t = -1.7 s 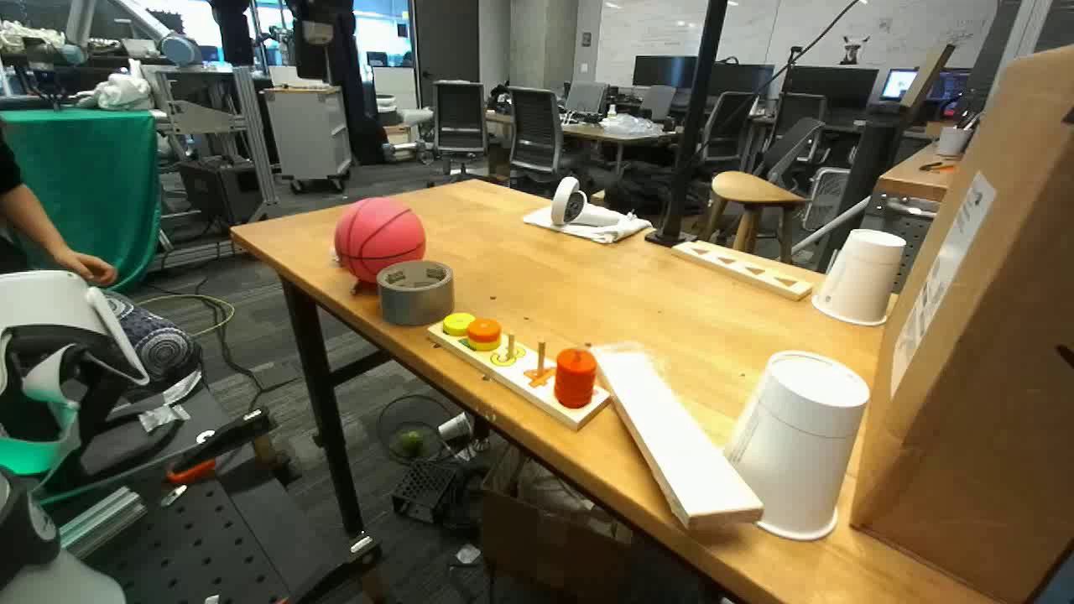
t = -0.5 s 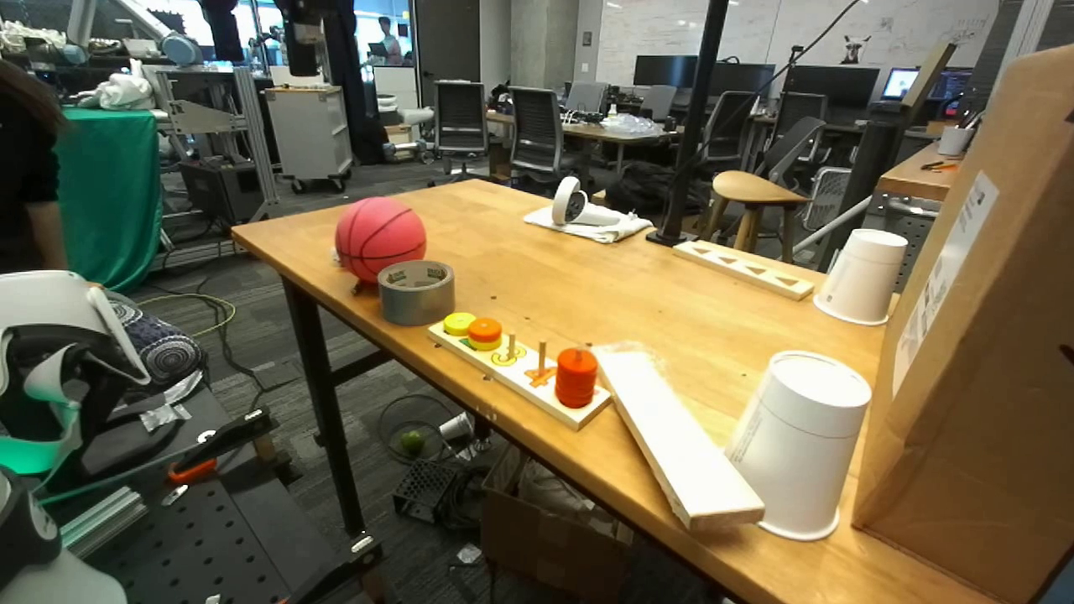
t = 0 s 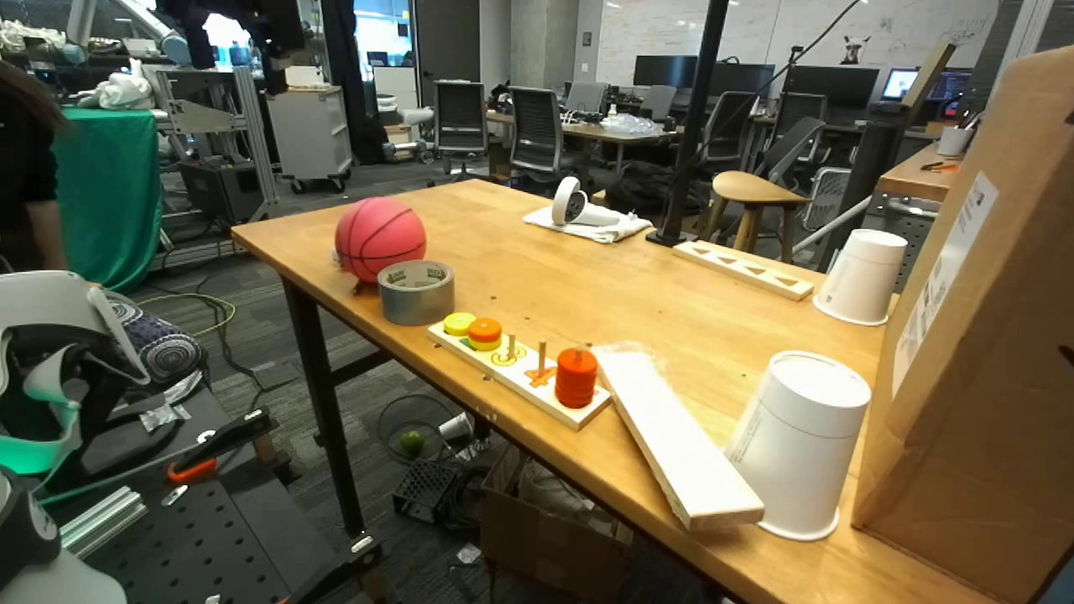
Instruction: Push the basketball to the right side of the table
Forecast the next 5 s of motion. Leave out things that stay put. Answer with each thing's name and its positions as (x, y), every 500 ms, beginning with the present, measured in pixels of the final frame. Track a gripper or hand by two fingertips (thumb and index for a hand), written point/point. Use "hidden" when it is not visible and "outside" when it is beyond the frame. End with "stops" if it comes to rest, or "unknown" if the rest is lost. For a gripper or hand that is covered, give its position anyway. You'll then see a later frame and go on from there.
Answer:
pink basketball: (379, 242) (379, 242) (379, 242) (379, 242) (404, 242) (460, 229) (519, 211) (483, 194) (439, 191) (429, 202) (425, 214)
grey duct tape roll: (416, 292) (416, 292) (416, 292) (416, 292) (429, 298) (438, 306) (445, 314) stops
wooden peg board with coloured rings: (517, 364) (517, 364) (517, 364) (517, 364) (523, 370) (534, 383) (544, 396) stops
human hand: outside outside outside (8, 267)/(34, 279) (6, 250)/(21, 256) (6, 241)/(23, 243) (7, 237)/(37, 238) (7, 232)/(55, 238) (21, 227)/(67, 232) (39, 243)/(81, 244) (57, 261)/(96, 259)
gripper: (278, 94)/(210, 71) (258, 146)/(188, 115) (256, 195)/(184, 165) (266, 231)/(196, 203) (344, 222)/(279, 212) (487, 157)/(423, 172) (444, 125)/(381, 145) (358, 165)/(294, 171) (324, 163)/(259, 165) (326, 148)/(262, 151) (318, 133)/(257, 138)

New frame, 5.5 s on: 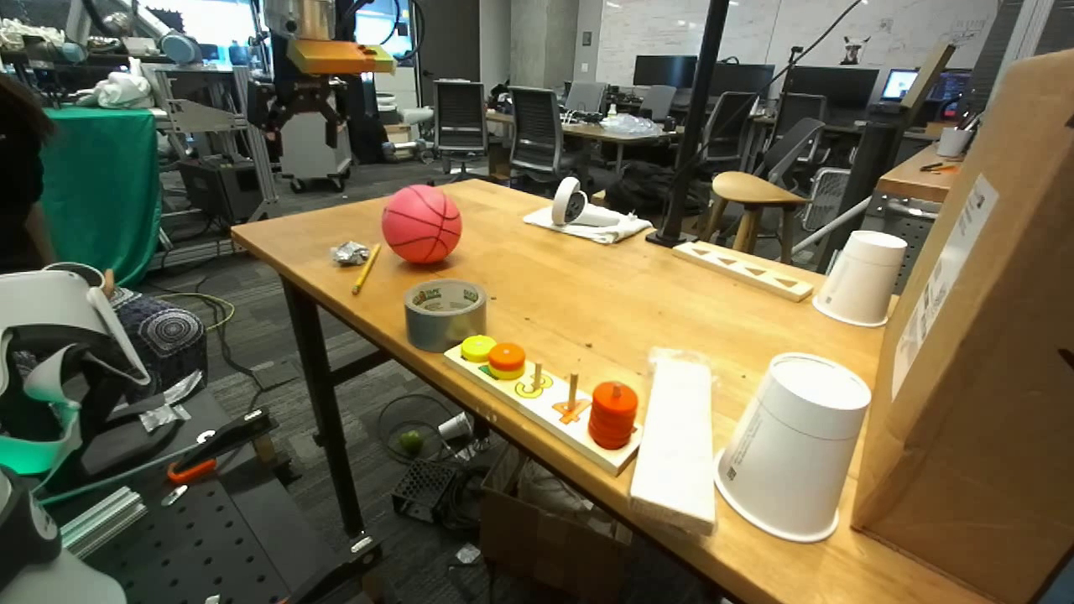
pink basketball: (421, 225) (443, 224) (490, 231) (510, 234) (511, 219) (511, 204) (501, 194) (473, 196) (455, 201) (473, 201) (491, 201)
human hand: (74, 279)/(109, 273) outside (71, 282)/(105, 286) (74, 279)/(110, 287) (55, 263)/(93, 266) (35, 246)/(77, 246) (32, 238)/(75, 234) (49, 243)/(90, 241) (62, 256)/(105, 255) (101, 277)/(141, 276) (140, 298)/(176, 297)
gripper: (331, 147)/(282, 156) (381, 192)/(346, 203) (483, 196)/(448, 211) (494, 116)/(452, 140) (353, 124)/(304, 149) (310, 149)/(265, 175) (317, 163)/(275, 186) (321, 164)/(283, 185) (350, 159)/(314, 181) (400, 168)/(364, 186) (414, 178)/(382, 192)

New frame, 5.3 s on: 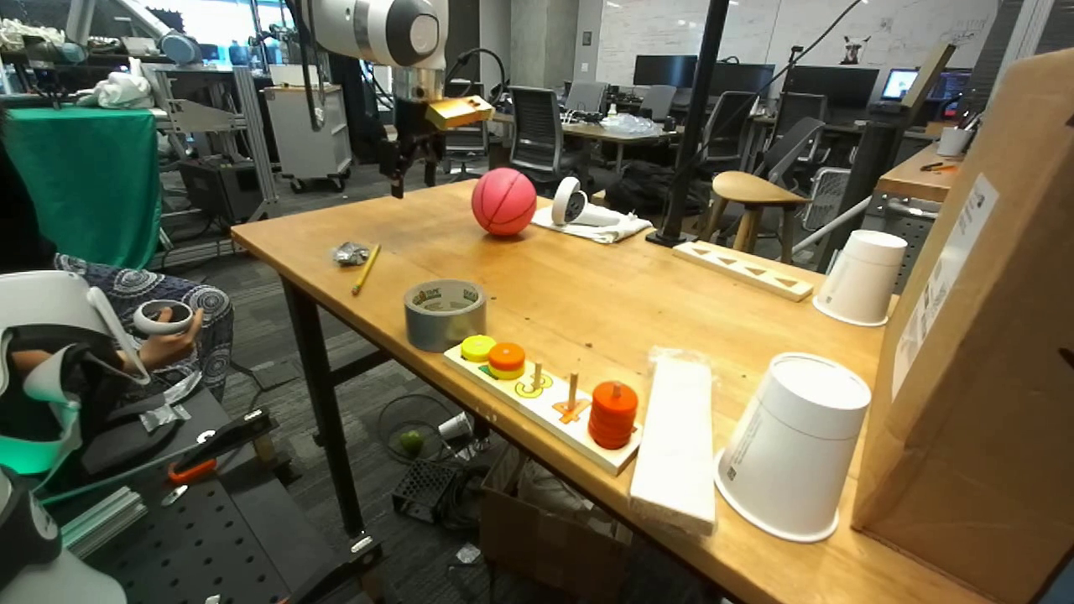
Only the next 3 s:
pink basketball: (503, 201) (501, 202) (500, 211) (612, 233) (762, 261) (818, 317) (811, 345)
human hand: (166, 312)/(200, 310) (135, 328)/(167, 332) (74, 376)/(89, 388) outside (45, 270)/(63, 273) (78, 280)/(114, 285) (83, 282)/(119, 289)
gripper: (429, 185)/(399, 198) (441, 185)/(413, 197) (472, 198)/(442, 211) (580, 183)/(547, 202) (566, 108)/(527, 140) (476, 131)/(428, 163) (456, 160)/(400, 188)

